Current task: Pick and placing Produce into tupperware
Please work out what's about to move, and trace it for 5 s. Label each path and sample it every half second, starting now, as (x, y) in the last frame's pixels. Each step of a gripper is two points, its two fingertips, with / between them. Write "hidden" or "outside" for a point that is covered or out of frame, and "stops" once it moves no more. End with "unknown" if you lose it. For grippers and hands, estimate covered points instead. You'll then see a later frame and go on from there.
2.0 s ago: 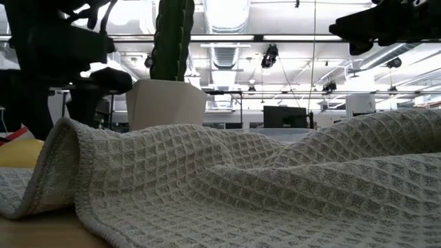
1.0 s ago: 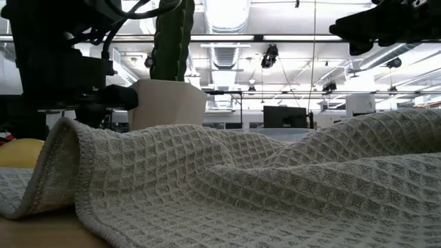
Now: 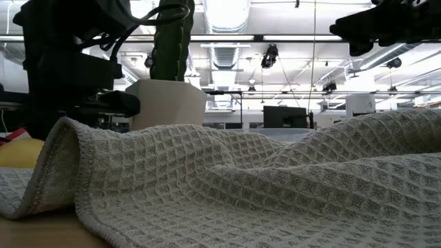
yellow toy banana: hidden hidden hidden hidden (153, 67) (196, 72) (244, 83) (260, 107) (258, 114) (259, 116) hidden
robot's left gripper: (78, 184)/(77, 184) (95, 167)/(95, 167) (91, 166)/(91, 166) (88, 150)/(88, 150) (131, 89)/(131, 89) (203, 62)/(203, 62) (246, 83)/(246, 83) (258, 109)/(258, 109) (255, 113)/(255, 113) (256, 111)/(255, 116) (257, 106)/(256, 111)

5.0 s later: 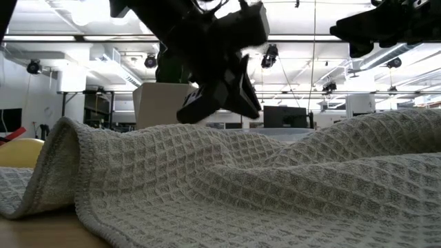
robot's left gripper: (257, 106)/(256, 111) (200, 44)/(197, 48) (129, 81)/(120, 84) (133, 119)/(120, 123) (135, 148)/(117, 154) (138, 154)/(119, 160) (139, 162)/(120, 168) (138, 162)/(126, 166) (134, 164)/(134, 164) (154, 145)/(154, 145) (203, 99)/(203, 99)

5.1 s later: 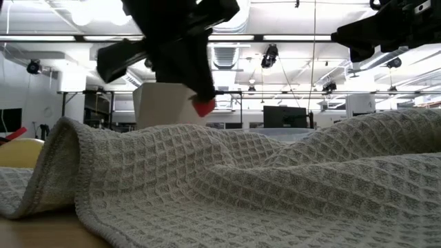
red toy strawberry: (203, 105) (227, 114) (230, 133) hidden hidden hidden hidden hidden hidden hidden hidden
robot's left gripper: (211, 95)/(211, 95) (235, 102)/(235, 102) (239, 125)/(239, 125) (239, 127)/(239, 127) (243, 124)/(237, 130) (207, 51)/(201, 55) outside (59, 87)/(71, 66) (14, 121)/(46, 111) (9, 152)/(39, 151) (8, 166)/(36, 171)
robot's right gripper: (336, 34)/(331, 38) (336, 34)/(331, 38) (336, 36)/(331, 39) (338, 34)/(332, 38) (338, 34)/(332, 38) (338, 34)/(332, 38) (337, 34)/(332, 38) (336, 29)/(331, 33) (336, 25)/(331, 28) stops

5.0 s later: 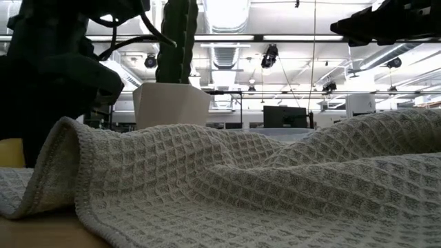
yellow lemon piece: (17, 156) (22, 156) (21, 156) (23, 155) (30, 152) (61, 136) (147, 102) (184, 79) (200, 75) (227, 94) (247, 107)
robot's left gripper: (10, 167)/(38, 171) (12, 176)/(42, 178) (11, 179)/(37, 182) (11, 184)/(26, 186) (29, 176)/(42, 176) (63, 158)/(73, 154) (162, 112)/(171, 103) (187, 98)/(196, 90) (209, 70)/(218, 58) (243, 85)/(252, 85) (248, 121)/(256, 125)

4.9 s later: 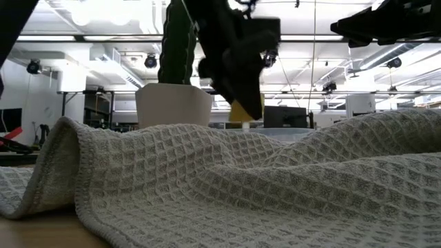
robot's left gripper: (245, 113)/(254, 116) (249, 131)/(257, 135) (249, 130)/(259, 135) (258, 55)/(267, 51) outside outside outside outside (98, 21)/(98, 21) (102, 39)/(102, 39) (101, 51)/(101, 51)
robot's right gripper: (336, 27)/(331, 29) (336, 28)/(331, 30) (337, 30)/(331, 32) (336, 27)/(331, 29) outside outside (366, 3)/(366, 3) (367, 13)/(367, 13) (361, 26)/(361, 26) (371, 27)/(371, 27) (365, 44)/(365, 44)

